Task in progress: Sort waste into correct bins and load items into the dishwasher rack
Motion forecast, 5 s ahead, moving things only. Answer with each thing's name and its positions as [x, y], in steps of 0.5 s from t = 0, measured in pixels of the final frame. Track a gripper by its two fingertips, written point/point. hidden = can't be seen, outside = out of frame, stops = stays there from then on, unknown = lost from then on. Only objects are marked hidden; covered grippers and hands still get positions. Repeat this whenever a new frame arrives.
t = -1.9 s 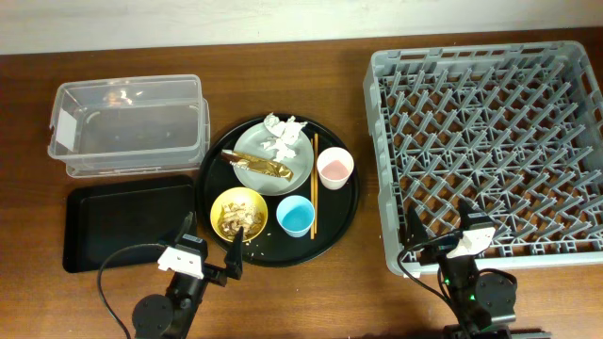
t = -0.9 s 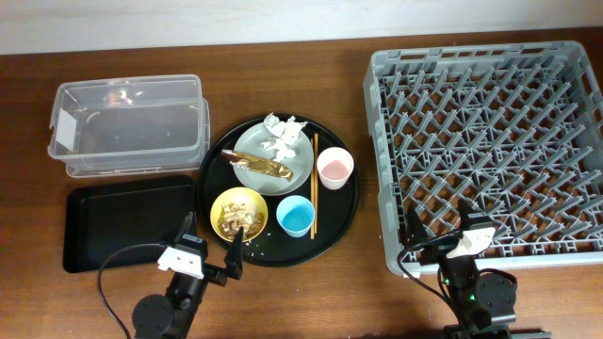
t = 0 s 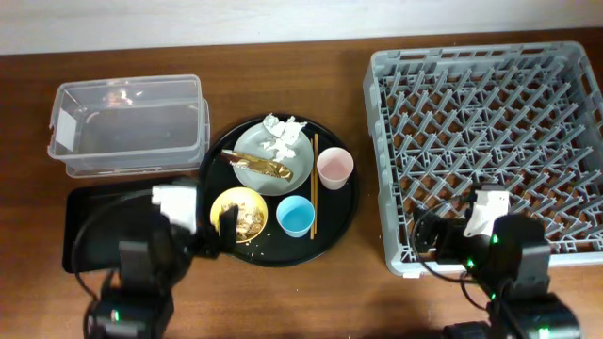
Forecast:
small crumpled white tissue: [280, 149] [280, 149] [243, 142] [207, 135] [172, 131] [168, 133] stops
large crumpled white tissue: [284, 128] [284, 128] [284, 128] [284, 128] [284, 128] [284, 128] hidden hidden [172, 137] stops
robot's left gripper: [187, 206]/[236, 211] [205, 155]/[252, 158] [276, 132]/[312, 141] [281, 155]/[281, 155] [164, 118]/[179, 115] [263, 90]/[300, 100] [288, 136]/[288, 136] [158, 110]/[177, 105] [241, 159]/[280, 139] [257, 185]/[295, 166] [259, 172]/[277, 163]
robot's right gripper: [416, 211]/[463, 212] [414, 212]/[463, 215] [414, 211]/[463, 215] [414, 211]/[463, 215] [414, 211]/[463, 215] [413, 216]/[462, 220] [413, 217]/[462, 221] [413, 219]/[462, 223] stops

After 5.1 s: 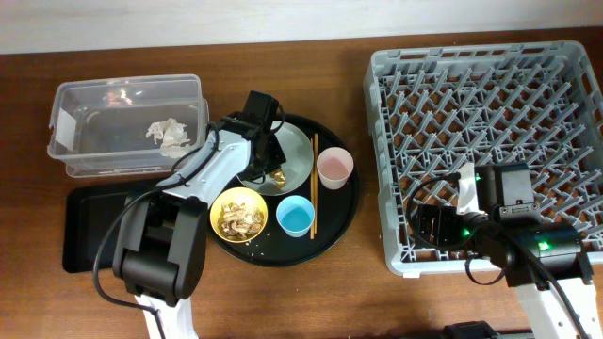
gold wrapper: [262, 164] [193, 98] [160, 113] [127, 129] stops
yellow bowl: [239, 215] [239, 215] [239, 215] [239, 215] [239, 215] [239, 215] [239, 215] [212, 200] [178, 181] [158, 176] [138, 187]
food scraps: [240, 219] [240, 219] [240, 219] [240, 219] [240, 219] [240, 219] [240, 219] [210, 206] [171, 188] [158, 211] [158, 213]
robot's left gripper: [264, 170]/[273, 165] [196, 106]/[196, 106] [130, 109]/[156, 90] [246, 192]/[281, 197] [252, 199]/[281, 201] [250, 189]/[277, 189] [258, 211]/[275, 211] [262, 206]/[262, 206] [192, 174]/[192, 174] [152, 167]/[152, 167] [127, 176]/[127, 176]

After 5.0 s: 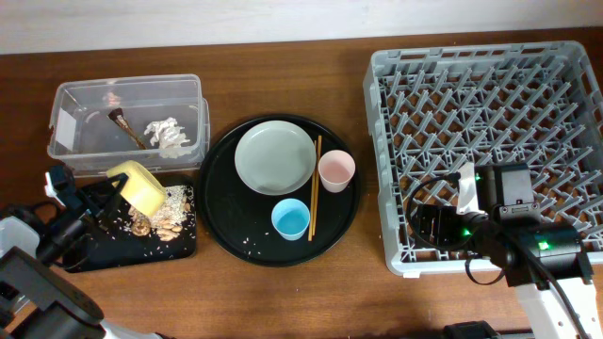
yellow bowl: [138, 187] [226, 179] [244, 189] [245, 204] stops
blue cup: [290, 219] [290, 219] [291, 219] [291, 219] [293, 224] [302, 201] [322, 186] [342, 170] [340, 167] [478, 181] [527, 201]
robot's left gripper: [127, 176]/[127, 176] [215, 171]/[215, 171] [269, 205]/[269, 205] [266, 177]/[289, 184] [277, 226]/[283, 227] [286, 198]/[286, 198] [301, 151]/[301, 151] [321, 164]/[321, 164] [313, 166]/[315, 167] [223, 162]/[247, 160] [222, 162]/[246, 161]
robot's right gripper: [414, 222]/[462, 226] [414, 222]/[462, 226] [414, 222]/[462, 226] [414, 224]/[463, 228] [414, 224]/[463, 228] [417, 216]/[467, 220] [350, 195]/[356, 171] [355, 190]/[348, 164] [349, 178]/[351, 165] [492, 161]/[520, 168] [516, 187]/[557, 208]

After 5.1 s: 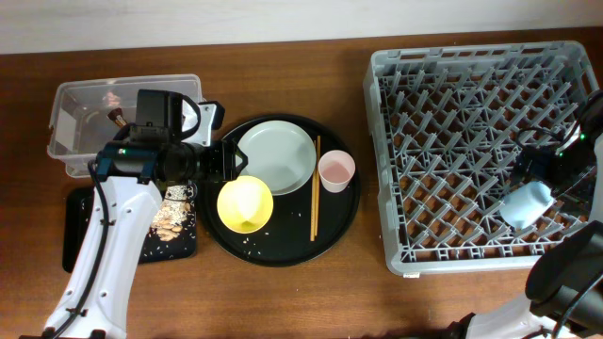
pink cup: [336, 170] [336, 170] [336, 170] [319, 155] [304, 124] [325, 132] [341, 129] [344, 130] [433, 138] [516, 150] [500, 153]
robot's left gripper: [222, 163]/[246, 161] [220, 164]/[248, 162] [310, 135]/[336, 143] [320, 167]/[320, 167] [293, 124]/[293, 124] [323, 133]/[323, 133] [337, 134]/[337, 134] [337, 134]/[337, 131] [258, 147]/[278, 143] [199, 159]/[225, 155] [199, 159]/[225, 155]
robot's right gripper: [512, 185]/[559, 210] [389, 150]/[428, 149] [400, 174]/[448, 170] [406, 172]/[455, 168] [373, 150]/[388, 143] [348, 155]/[355, 141] [348, 147]/[353, 132] [349, 144]/[354, 134] [440, 141]/[462, 142] [503, 149]/[530, 156] [488, 151]/[512, 159]

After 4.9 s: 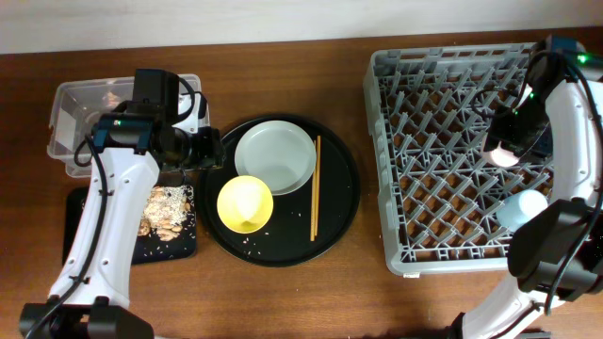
pink cup: [504, 151] [487, 163] [487, 162] [487, 162] [487, 162] [487, 162] [487, 162] hidden [487, 162] stops
wooden chopstick: [318, 186] [318, 186] [318, 186] [318, 186] [328, 186] [362, 159] [403, 151] hidden [401, 185] stops
wooden chopstick: [313, 191] [313, 191] [313, 191] [313, 191] [315, 192] [321, 196] [322, 197] [322, 197] [322, 197] [325, 196] [350, 179]
grey plate: [275, 157] [275, 157] [275, 157] [275, 157] [277, 157] [285, 158] stops
robot's left gripper: [199, 159]/[225, 155] [195, 160]/[227, 155] [146, 187]/[194, 170] stops
robot's right gripper: [489, 150]/[513, 158] [470, 158]/[512, 172] [334, 161]/[376, 152] [314, 193]/[349, 187] [326, 203]/[348, 201] [347, 209]/[347, 209] [414, 171]/[415, 171] [396, 188]/[410, 186] [302, 210]/[343, 201] [321, 213]/[343, 212] [337, 215]/[338, 215]

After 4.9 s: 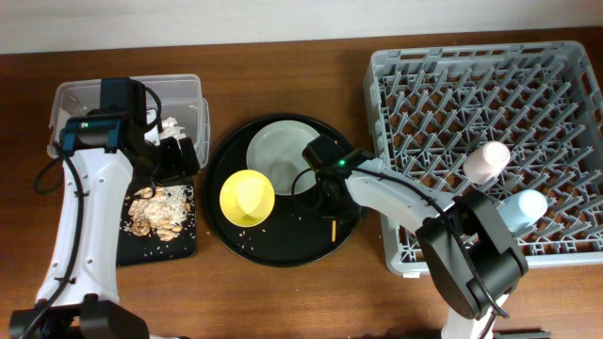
yellow bowl: [247, 198] [248, 199] [248, 199] [252, 202] [330, 114] [386, 86] [432, 79] hidden [416, 101] hidden hidden
wooden chopstick: [334, 192] [398, 146] [402, 178] [402, 185] [402, 185] [402, 185] [402, 185] [404, 187] hidden [405, 188] [405, 188]
grey plate: [287, 157] [289, 159] [289, 159] [289, 159] [289, 159] [289, 159] [289, 159] [289, 159] [291, 160] [389, 102] [405, 117]
robot's left gripper: [147, 185]/[195, 168] [147, 185]/[195, 168] [148, 185]/[195, 168] [125, 194]/[173, 171] [125, 193]/[173, 171] [125, 189]/[172, 166] stops
robot's right gripper: [335, 215]/[335, 215] [408, 177]/[408, 177] [363, 135]/[396, 131] [273, 203]/[288, 199] [320, 160]/[320, 160] [503, 75]/[503, 75] [478, 77]/[478, 77] [413, 114]/[433, 115] [320, 173]/[338, 172] [403, 95]/[403, 95] [432, 120]/[435, 120]

